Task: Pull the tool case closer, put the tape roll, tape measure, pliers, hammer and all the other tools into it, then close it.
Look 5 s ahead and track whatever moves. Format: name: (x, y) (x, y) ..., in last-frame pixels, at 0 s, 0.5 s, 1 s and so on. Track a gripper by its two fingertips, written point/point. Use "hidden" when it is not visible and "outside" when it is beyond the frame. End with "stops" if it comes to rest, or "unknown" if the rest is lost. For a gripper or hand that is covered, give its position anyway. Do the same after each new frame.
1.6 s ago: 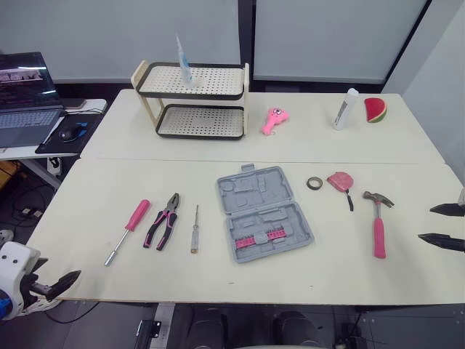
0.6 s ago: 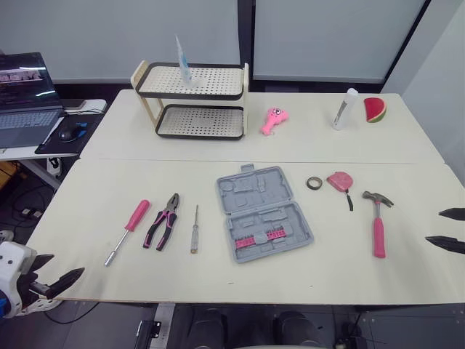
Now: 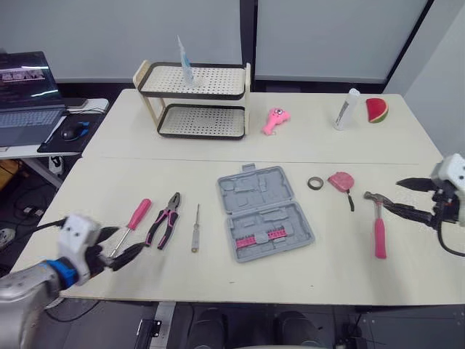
grey tool case: (264, 213) (264, 213) (264, 213) (264, 213) (265, 212) (271, 218) (278, 234) (280, 249) (281, 260) (280, 262) (280, 265)
left gripper: (119, 228)/(145, 243) (173, 221)/(184, 228) (210, 216)/(213, 218) (222, 213)/(224, 215) (229, 211)/(231, 212) (233, 214)/(235, 216) (239, 228)/(241, 229) (241, 241)/(243, 242) (241, 249)/(243, 251) (240, 252)/(243, 254) (239, 255)/(242, 256)
right gripper: (396, 183)/(383, 205) (346, 193)/(340, 203) (313, 197)/(311, 200) (302, 196)/(300, 198) (294, 198)/(292, 201) (300, 208)/(298, 210) (310, 226)/(307, 228) (314, 240)/(312, 243) (316, 251)/(314, 253) (316, 254)/(313, 256) (315, 256)/(313, 259)

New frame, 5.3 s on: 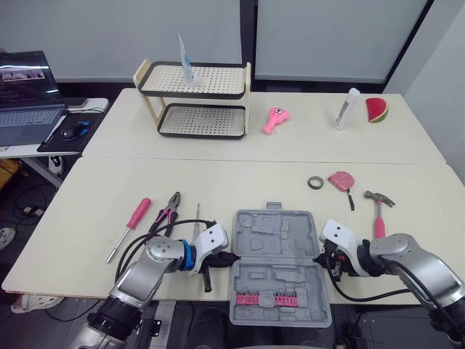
black tape roll: (315, 182) (315, 182) (315, 182) (315, 182) (315, 182) (315, 182) (315, 182) (314, 182) (313, 182) (312, 182) (303, 186)
left gripper: (238, 257)/(241, 258) (238, 256)/(240, 258) (221, 244)/(224, 246) (117, 217)/(121, 222) (86, 239)/(104, 247) (91, 238)/(116, 252) (178, 198)/(193, 226) (222, 182)/(233, 213) (229, 182)/(240, 214) (236, 182)/(247, 214) (232, 187)/(243, 220)
right gripper: (315, 258)/(312, 260) (313, 257)/(311, 260) (341, 254)/(339, 257) (398, 214)/(396, 217) (420, 220)/(406, 236) (417, 208)/(398, 232) (352, 177)/(338, 202) (317, 180)/(309, 191) (315, 179)/(308, 188) (313, 179)/(307, 186) (302, 183)/(297, 188)

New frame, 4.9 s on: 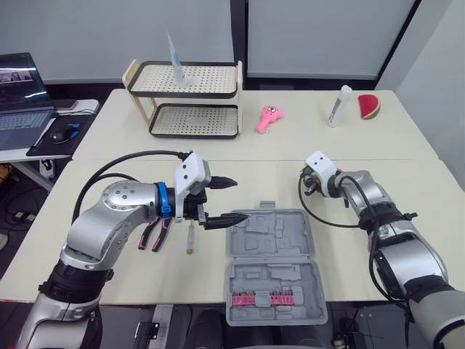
black tape roll: (311, 181) (273, 204) (241, 222) (238, 218) (238, 218) (238, 218) (238, 219) (238, 219) (240, 220) (243, 220) (244, 220)
left gripper: (238, 183)/(248, 216) (212, 202)/(221, 236) (192, 217)/(199, 252) (192, 216)/(199, 251) (193, 214)/(200, 249) (194, 213)/(201, 248) (193, 215)/(201, 250) (192, 216)/(200, 251) (153, 211)/(171, 237) (85, 233)/(113, 245) (55, 262)/(86, 268)
right gripper: (310, 178)/(305, 183) (271, 201)/(267, 206) (240, 219)/(236, 224) (239, 215)/(234, 222) (237, 212)/(231, 220) (236, 209)/(229, 218) (237, 213)/(230, 220) (238, 216)/(232, 221) (258, 201)/(255, 208) (352, 203)/(347, 209) (416, 219)/(400, 230)

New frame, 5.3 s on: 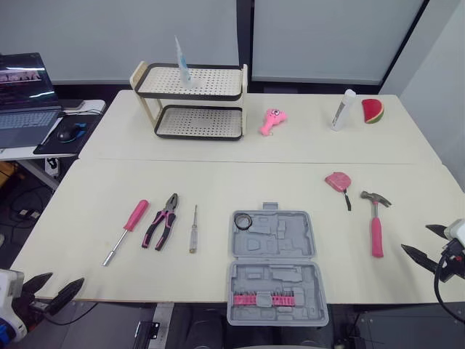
pink tape measure: (339, 181) (339, 181) (339, 181) (339, 181) (339, 181) (339, 181) (341, 185) (341, 185) (341, 185) (342, 187) (344, 196)
left gripper: (53, 273)/(84, 278) (163, 213)/(177, 241) (221, 195)/(230, 230) (250, 195)/(257, 233) (260, 191)/(269, 230) (256, 196)/(265, 234) (246, 209)/(252, 249) (249, 206)/(256, 246) (251, 203)/(258, 242) (251, 204)/(258, 244) (247, 208)/(255, 248)
right gripper: (425, 226)/(401, 244) (385, 195)/(360, 212) (357, 193)/(342, 200) (347, 188)/(335, 196) (344, 182)/(336, 191) (344, 190)/(341, 193) (350, 215)/(347, 218) (350, 201)/(342, 200) (346, 195)/(339, 201) (346, 198)/(343, 201) (348, 207)/(344, 209)

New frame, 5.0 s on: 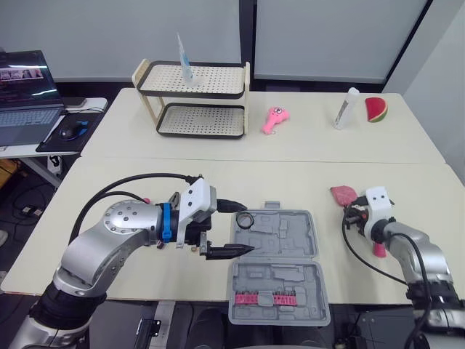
pink tape measure: (344, 196) (348, 230) (349, 261) (349, 273) (349, 275) (349, 275) (349, 275) (345, 271) (329, 255) (313, 238) (299, 224)
left gripper: (247, 208)/(255, 248) (244, 222)/(247, 265) (243, 238)/(242, 285) (245, 244)/(244, 293) (245, 244)/(244, 293) (246, 244)/(244, 293) (247, 246)/(245, 295) (247, 245)/(245, 295) (240, 234)/(241, 280) (234, 224)/(237, 266) (230, 215)/(235, 254)
right gripper: (348, 207)/(344, 209) (351, 244)/(348, 246) (350, 277)/(346, 279) (350, 290)/(346, 293) (357, 284)/(350, 294) (364, 245)/(361, 283) (354, 252)/(357, 288) (343, 255)/(350, 289) (326, 240)/(333, 270) (310, 226)/(316, 251) (297, 214)/(302, 236)

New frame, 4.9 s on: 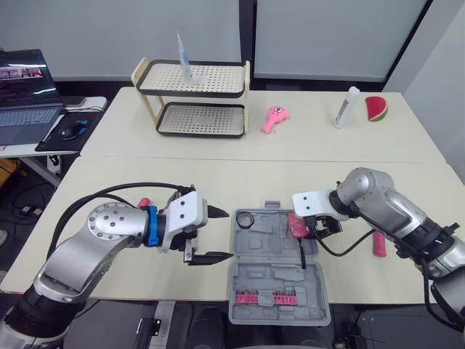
left gripper: (230, 215)/(234, 254) (233, 214)/(238, 253) (234, 213)/(239, 252) (234, 212)/(240, 251) (233, 212)/(240, 250) (234, 209)/(240, 248) stops
right gripper: (297, 214)/(303, 236) (295, 212)/(300, 235) (294, 212)/(298, 235) (292, 212)/(297, 236) (294, 214)/(296, 228) (300, 214)/(299, 226) (299, 213)/(298, 225) (297, 212)/(296, 223) (294, 211)/(294, 222) (300, 213)/(298, 224) (303, 214)/(301, 225)

